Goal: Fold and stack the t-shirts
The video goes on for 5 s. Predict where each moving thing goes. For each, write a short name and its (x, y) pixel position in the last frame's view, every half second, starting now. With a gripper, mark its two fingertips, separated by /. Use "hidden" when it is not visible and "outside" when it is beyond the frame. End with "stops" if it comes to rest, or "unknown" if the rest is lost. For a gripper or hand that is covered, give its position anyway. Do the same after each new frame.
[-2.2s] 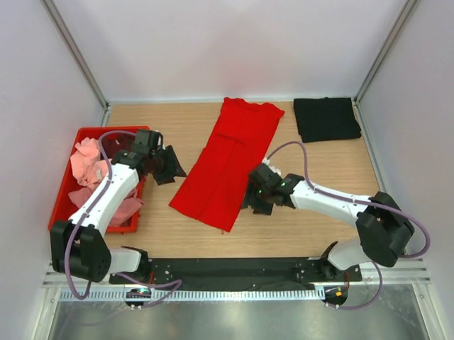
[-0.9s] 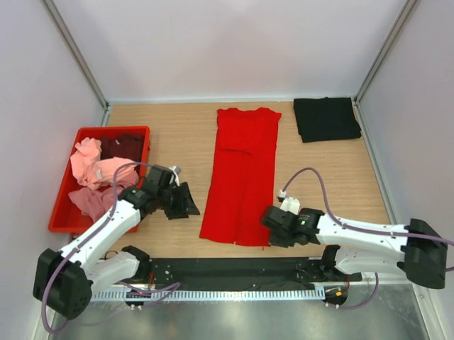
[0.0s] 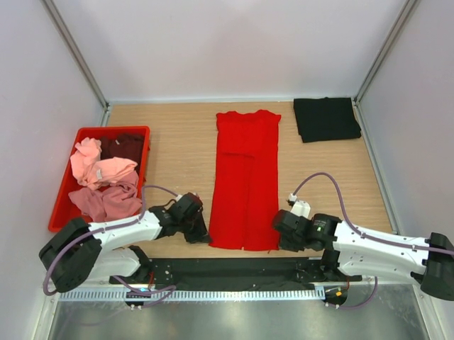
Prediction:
red t-shirt: (246, 181) (247, 183) (248, 175) (247, 162) (247, 157) (247, 153) stops
robot's left gripper: (211, 240)/(211, 240) (213, 244)/(213, 244) (220, 223)/(220, 223) (216, 180)/(216, 180) (221, 159)/(221, 159) (218, 149)/(218, 149) (217, 150)/(219, 148) (217, 142)/(220, 141) (215, 161)/(217, 160) (215, 187)/(218, 186) (209, 189)/(215, 187)
robot's right gripper: (280, 246)/(280, 246) (284, 247)/(284, 247) (282, 228)/(282, 228) (279, 183)/(279, 183) (277, 162)/(277, 162) (283, 153)/(283, 153) (277, 147)/(278, 147) (278, 149)/(279, 150) (274, 160)/(278, 161) (275, 184)/(278, 185) (278, 190)/(287, 192)

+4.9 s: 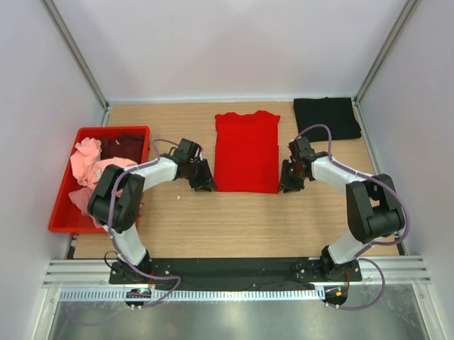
red t-shirt: (247, 152) (247, 152) (247, 152) (247, 166) (249, 165) (250, 158) (249, 149) (248, 142) stops
robot's left gripper: (212, 190)/(217, 188) (210, 190)/(217, 187) (215, 189)/(215, 189) (212, 205)/(212, 205) (211, 194)/(211, 194) (212, 153)/(212, 153) (214, 125)/(214, 125) (216, 115)/(216, 115) (214, 114)/(218, 111) (215, 135)/(219, 133) (212, 148)/(217, 146)
robot's right gripper: (279, 190)/(284, 191) (275, 190)/(282, 192) (276, 191)/(277, 192) (284, 205)/(284, 205) (291, 197)/(291, 197) (291, 159)/(291, 159) (286, 132)/(286, 132) (278, 124)/(278, 124) (282, 120)/(292, 126) (274, 143)/(283, 148) (274, 158)/(279, 161)

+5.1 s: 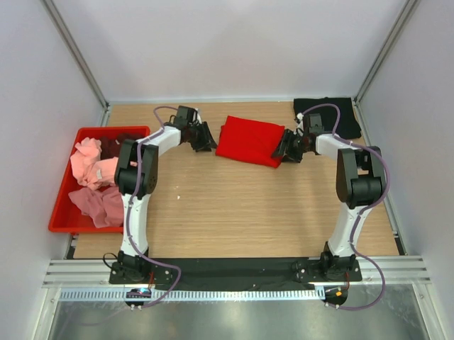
red t-shirt: (250, 142) (252, 143) (252, 143) (253, 144) (253, 152) stops
robot's left gripper: (212, 150)/(218, 147) (213, 156)/(220, 154) (217, 154)/(224, 152) (221, 161)/(221, 161) (217, 168)/(218, 168) (211, 159)/(217, 157) (237, 133)/(241, 130) (229, 134)/(233, 131) (231, 132)/(235, 129) (233, 167)/(237, 165) (221, 157)/(227, 155)
robot's right gripper: (273, 156)/(282, 160) (273, 163)/(283, 167) (276, 164)/(282, 166) (281, 167)/(281, 167) (286, 178)/(286, 178) (286, 171)/(292, 174) (278, 134)/(278, 135) (285, 137)/(285, 137) (261, 139)/(262, 139) (262, 166)/(263, 167) (276, 151)/(286, 158)

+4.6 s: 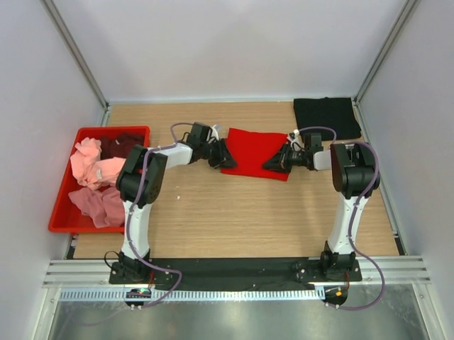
red t-shirt: (256, 154) (256, 154) (256, 154) (256, 154) (255, 152) (255, 152) (277, 142) (306, 125) (327, 117) stops
robot's left gripper: (233, 166)/(236, 164) (220, 157)/(226, 155) (218, 167)/(224, 164) (207, 162)/(214, 160) (203, 166)/(211, 164) (199, 166)/(207, 164) (200, 167)/(208, 166) (201, 168)/(208, 167) (203, 171)/(210, 169) stops
robot's right gripper: (263, 166)/(264, 167) (279, 151)/(290, 158) (284, 149)/(298, 156) (274, 148)/(288, 152) (273, 144)/(286, 147) (278, 145)/(279, 145) (297, 120)/(297, 120) (321, 105)/(322, 105) (350, 99)/(350, 99) (343, 106)/(353, 112) (347, 98)/(352, 101)

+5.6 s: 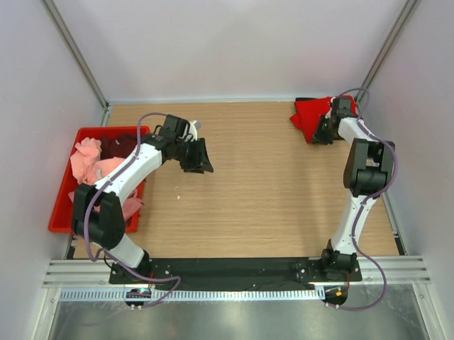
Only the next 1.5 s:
robot's left gripper: (205, 171)/(213, 170) (204, 156)/(211, 155) (178, 146)/(197, 147) (181, 152)/(200, 152)
robot's right gripper: (310, 142)/(313, 143) (300, 132)/(319, 140) (299, 151)/(319, 159) (300, 150)/(319, 159)

